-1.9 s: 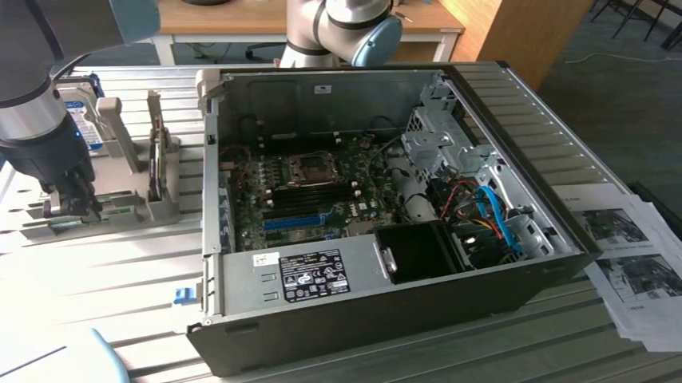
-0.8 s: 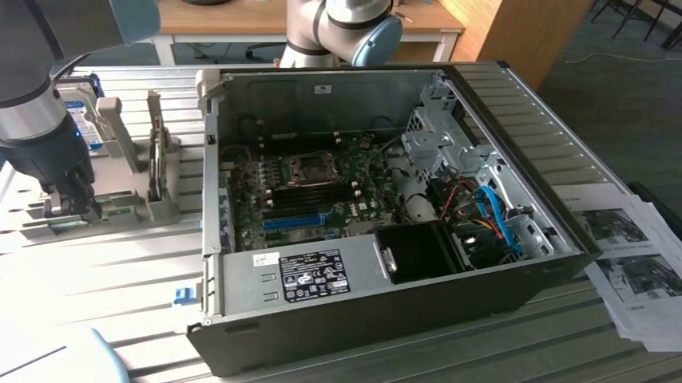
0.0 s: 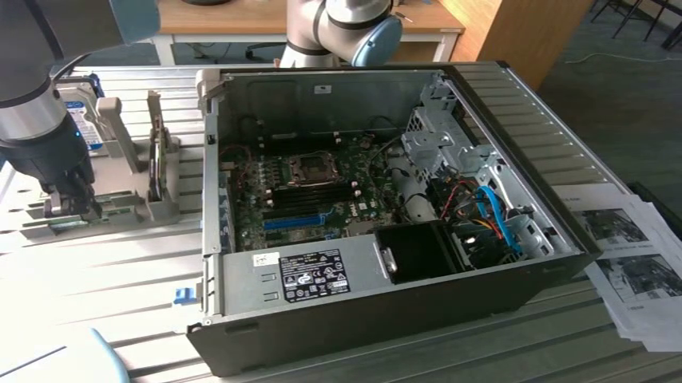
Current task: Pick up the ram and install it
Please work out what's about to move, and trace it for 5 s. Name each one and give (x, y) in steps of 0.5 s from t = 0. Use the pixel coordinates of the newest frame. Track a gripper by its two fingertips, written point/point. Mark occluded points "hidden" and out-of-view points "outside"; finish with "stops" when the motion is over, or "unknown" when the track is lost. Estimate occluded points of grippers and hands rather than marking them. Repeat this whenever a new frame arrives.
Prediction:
green RAM stick: (79, 220) (78, 219) (77, 218) (77, 216) (75, 214) (73, 211) (71, 209) (68, 207) (66, 204) (64, 200) (62, 196)
black robot gripper: (92, 219)/(92, 215) (91, 218)/(91, 214) (90, 217)/(90, 213) (88, 215)/(88, 211) (87, 213)/(87, 209) (86, 211)/(86, 207) (84, 208)/(84, 204) (82, 205)/(82, 201) (80, 202)/(80, 198) (78, 199)/(78, 195) (76, 195)/(76, 191)

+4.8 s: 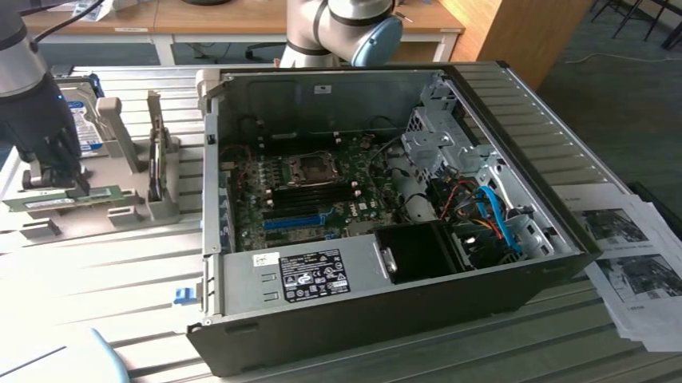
green RAM stick: (63, 198) (61, 194) (59, 191) (57, 187) (55, 184) (53, 181) (52, 178) (50, 174) (48, 170) (46, 166) (44, 161)
black robot gripper: (77, 197)/(77, 193) (75, 193)/(75, 189) (74, 189)/(74, 185) (72, 185)/(72, 181) (71, 182)/(71, 177) (69, 179)/(69, 174) (68, 175)/(68, 171) (66, 172)/(66, 168) (64, 168)/(64, 164) (62, 163)/(62, 159) (60, 159)/(60, 154)

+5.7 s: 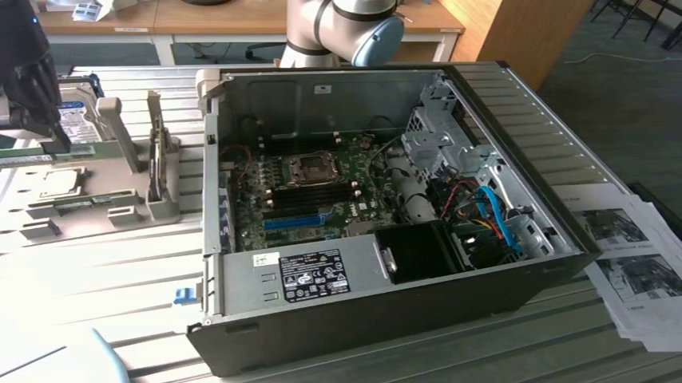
green RAM stick: (42, 155) (39, 150) (37, 143) (34, 137) (30, 130) (28, 126) (26, 123) (24, 119) (22, 116) stops
black robot gripper: (56, 152)/(58, 148) (53, 147)/(54, 143) (49, 141)/(50, 137) (46, 134)/(47, 130) (42, 127)/(43, 123) (40, 123)/(41, 119) (38, 119)/(39, 115) (35, 116)/(37, 112) (33, 113)/(34, 108) stops

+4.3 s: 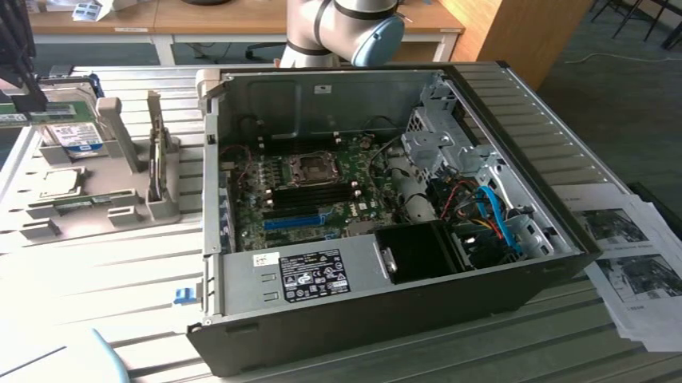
green RAM stick: (21, 114) (22, 114) (24, 114) (26, 114) (34, 113) (45, 112) (57, 112) (74, 111) (89, 111) (108, 110) (128, 109)
black robot gripper: (32, 111)/(33, 106) (33, 111)/(35, 106) (35, 111)/(36, 106) (38, 110)/(39, 106) (47, 110)/(48, 105) (60, 109)/(61, 105) (75, 109)/(76, 104) (93, 108)/(94, 104) (110, 107)/(111, 103) (129, 107)/(131, 102) (148, 105)/(149, 101)

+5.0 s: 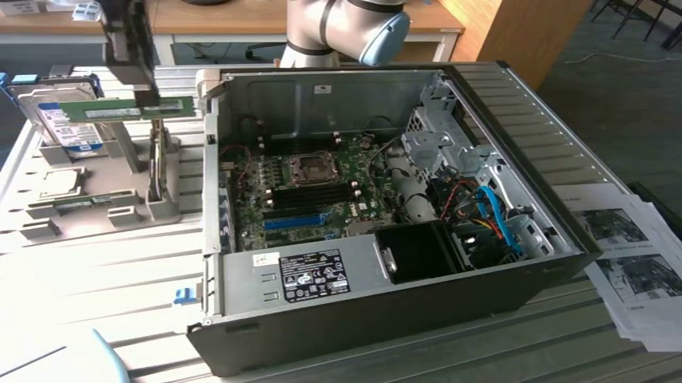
green RAM stick: (128, 109) (158, 108) (183, 107) (205, 105) (219, 105) (234, 104) (249, 104) (263, 103) (278, 102) (290, 102) (299, 102)
black robot gripper: (148, 105)/(149, 101) (177, 105)/(178, 100) (202, 103)/(203, 99) (224, 102)/(225, 98) (239, 102)/(240, 97) (254, 101)/(254, 97) (269, 100)/(269, 96) (284, 100)/(284, 96) (299, 99)/(299, 95) (311, 99)/(311, 95) (320, 98)/(320, 94)

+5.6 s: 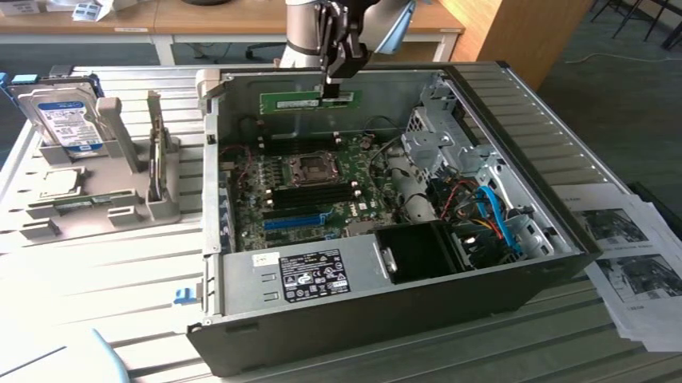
green RAM stick: (310, 101) (310, 103) (310, 106) (309, 111) (309, 113) (309, 116) (309, 119) (309, 122) (308, 126) (307, 130) (306, 133)
black robot gripper: (330, 98)/(330, 94) (330, 99)/(330, 95) (330, 103)/(330, 99) (329, 107)/(329, 103) (329, 110)/(329, 106) (329, 113)/(329, 109) (328, 116)/(328, 111) (328, 119)/(328, 114) (328, 123)/(328, 119) (327, 127)/(327, 123) (326, 130)/(326, 126)

